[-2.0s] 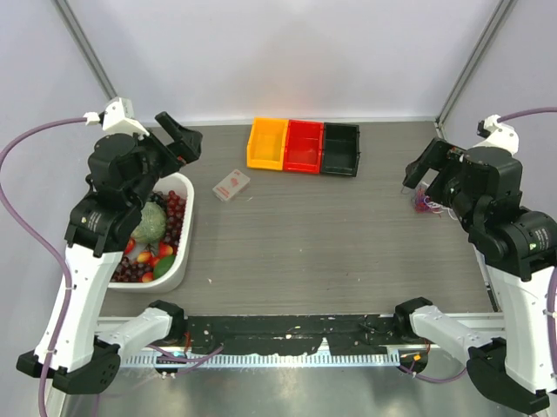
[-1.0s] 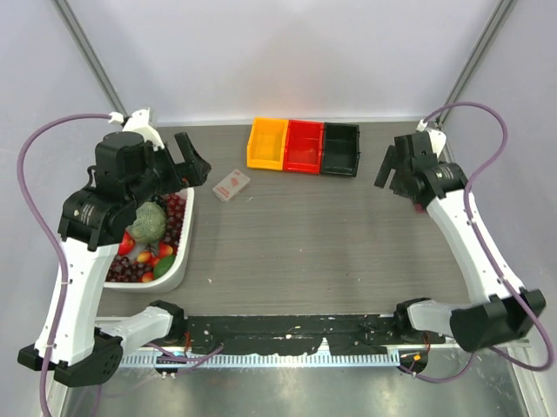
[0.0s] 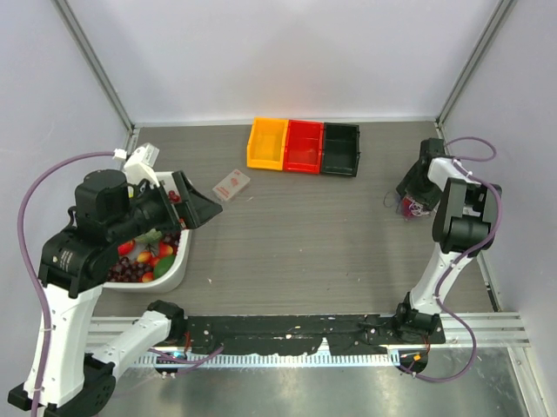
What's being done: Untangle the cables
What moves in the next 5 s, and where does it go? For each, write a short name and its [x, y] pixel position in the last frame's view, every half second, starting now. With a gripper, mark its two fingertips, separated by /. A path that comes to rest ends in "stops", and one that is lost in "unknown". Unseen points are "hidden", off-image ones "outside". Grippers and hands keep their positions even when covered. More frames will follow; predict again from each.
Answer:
tangled red, white and purple cable bundle: [414, 205] [331, 240] [302, 258] [301, 259] [301, 259] [301, 259] [301, 259] [301, 259] [304, 253] [316, 238] [329, 247]
short purple cable: [399, 202] [314, 242] [287, 268] [286, 268] [286, 268] [286, 268] [286, 268] [286, 268] [292, 256] [315, 226] [339, 205]
long purple cable: [412, 208] [330, 244] [302, 264] [301, 264] [301, 264] [301, 264] [301, 264] [301, 264] [305, 258] [319, 244] [323, 245]
robot's left gripper: [195, 210]/[222, 205] [208, 213]/[234, 207] [221, 224]/[245, 215] [273, 251]/[293, 244] [285, 261]/[298, 255] [282, 263]/[291, 259] [285, 262]/[291, 260] [287, 261]/[287, 261] [300, 237]/[300, 237] [322, 209]/[322, 209] [348, 180]/[348, 180]
robot's right gripper: [402, 199]/[422, 211] [319, 233]/[341, 236] [288, 242]/[314, 240] [308, 251]/[333, 249] [309, 265]/[332, 264] [306, 261]/[328, 261] [305, 262]/[326, 262] [303, 263]/[325, 263] [314, 243]/[335, 248] [314, 213]/[332, 214] [314, 226]/[334, 230]

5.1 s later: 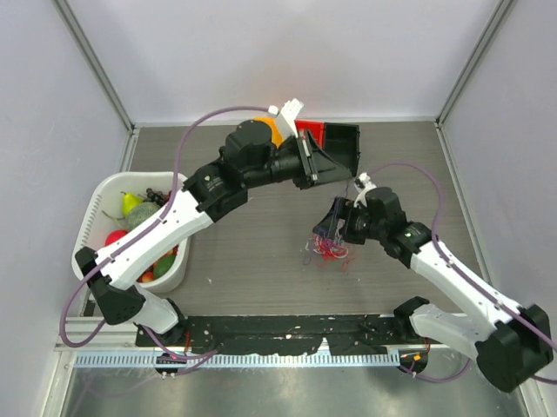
tangled red, white and purple cable bundle: [331, 248] [331, 262] stops
short purple cable: [342, 203] [337, 140] [284, 193] [267, 182] [263, 165] [268, 153] [265, 149] [266, 146] [275, 128] [270, 139] [266, 145]
long purple cable: [323, 246] [328, 263] stops
robot's left gripper: [350, 174]/[350, 174] [334, 122]/[334, 122] [286, 180]/[286, 180] [261, 167]/[261, 166] [270, 128]/[270, 127] [269, 124]/[269, 124] [266, 123]/[266, 123] [269, 121]/[269, 121] [269, 110]/[270, 109] [260, 139]/[264, 134] [247, 144]/[268, 130]
robot's right gripper: [315, 230]/[335, 234] [340, 242]/[364, 249] [341, 231]/[365, 237] [348, 225]/[372, 231] [357, 232]/[383, 238] [357, 225]/[383, 232] [358, 224]/[384, 233] [358, 226]/[384, 235] [355, 223]/[381, 233] [352, 220]/[378, 230] [346, 225]/[374, 232]

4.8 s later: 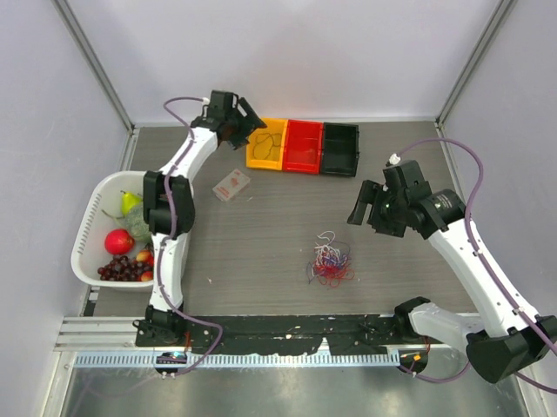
tangled red, white and purple cable bundle: [331, 262] [331, 262] [331, 262] [331, 262] [331, 262] [331, 262] [331, 262] [333, 261] [350, 257] [369, 253] [378, 248]
long purple cable: [328, 263] [328, 263] [328, 263] [328, 263] [328, 263] [329, 262] [330, 256] [323, 219] [306, 174] [284, 170] [203, 184]
robot's left gripper: [248, 141]/[265, 126] [277, 178]/[305, 174] [266, 218]/[296, 208] [300, 250]/[323, 252] [301, 277]/[319, 280] [311, 273]/[312, 273] [321, 262]/[322, 262] [334, 177]/[334, 177] [276, 120]/[276, 121] [211, 117]/[211, 118] [166, 116]/[166, 117]
robot's right gripper: [350, 221]/[377, 229] [341, 233]/[369, 241] [336, 243]/[361, 252] [340, 245]/[360, 254] [334, 251]/[353, 259] [332, 256]/[351, 262] [315, 263]/[336, 268] [321, 265]/[342, 272] [339, 260]/[360, 270] [363, 254]/[385, 269] [372, 247]/[393, 263]

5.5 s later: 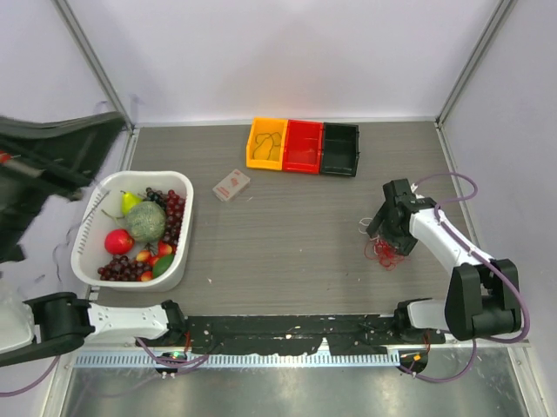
long purple cable: [80, 208] [290, 155] [295, 235] [283, 265] [278, 279] [285, 280] [289, 278] [295, 277] stops
robot's left gripper: [137, 116]/[137, 116] [273, 125]/[273, 125] [302, 167]/[303, 167] [293, 222]/[294, 222] [297, 254]/[297, 254] [279, 257]/[301, 264] [272, 264]/[300, 269] [288, 270]/[315, 267] [297, 265]/[326, 260] [299, 257]/[330, 255] [291, 260]/[322, 263]
robot's right gripper: [374, 238]/[396, 252] [367, 223]/[391, 236] [371, 217]/[395, 228] [357, 219]/[381, 228] [336, 221]/[360, 227] [315, 230]/[339, 235] [325, 223]/[349, 232] [331, 225]/[356, 232] [336, 238]/[361, 241] [339, 239]/[364, 242] [341, 244]/[366, 247]

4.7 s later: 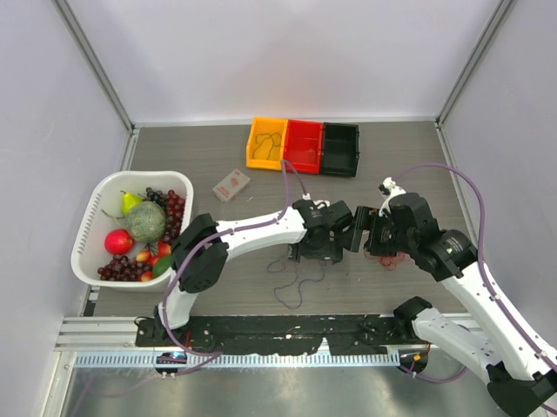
long purple cable: [296, 277] [296, 277] [294, 277] [299, 266] [300, 229] [299, 176] [295, 129] [277, 131] [272, 141] [268, 143] [265, 143]
robot's left gripper: [299, 260]/[331, 260] [291, 260]/[322, 264] [295, 269]/[315, 271] [304, 264]/[305, 264] [301, 224]/[301, 224] [300, 173]/[300, 173] [294, 123]/[294, 122] [279, 121]/[280, 121] [270, 139]/[271, 139] [262, 147]/[269, 142] [251, 145]/[267, 136]
robot's right gripper: [340, 242]/[364, 245] [342, 244]/[366, 247] [342, 244]/[367, 246] [345, 247]/[370, 250] [352, 250]/[378, 254] [362, 252]/[388, 256] [367, 248]/[395, 254] [372, 226]/[401, 233] [375, 222]/[405, 229] [373, 222]/[404, 228] [366, 223]/[396, 227]

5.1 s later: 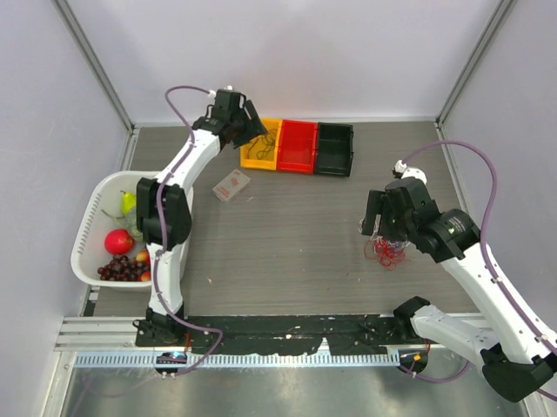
tangled red, white and purple cable bundle: [386, 244] [386, 244] [386, 244] [386, 244] [362, 247] [311, 271] stops
robot's left gripper: [251, 141]/[267, 132] [261, 152]/[286, 151] [228, 181]/[258, 171] [238, 200]/[266, 196] [239, 217]/[265, 215] [255, 251]/[281, 251] [280, 256]/[305, 251] [301, 247]/[316, 243] [292, 249]/[304, 247] [299, 265]/[312, 265] [299, 261]/[314, 264]
robot's right gripper: [365, 225]/[395, 229] [353, 239]/[381, 243] [366, 226]/[393, 237] [387, 230]/[409, 245] [353, 237]/[373, 249] [302, 260]/[322, 267] [333, 249]/[354, 257] [336, 259]/[355, 266] [325, 268]/[336, 271] [319, 275]/[329, 276] [319, 274]/[324, 275]

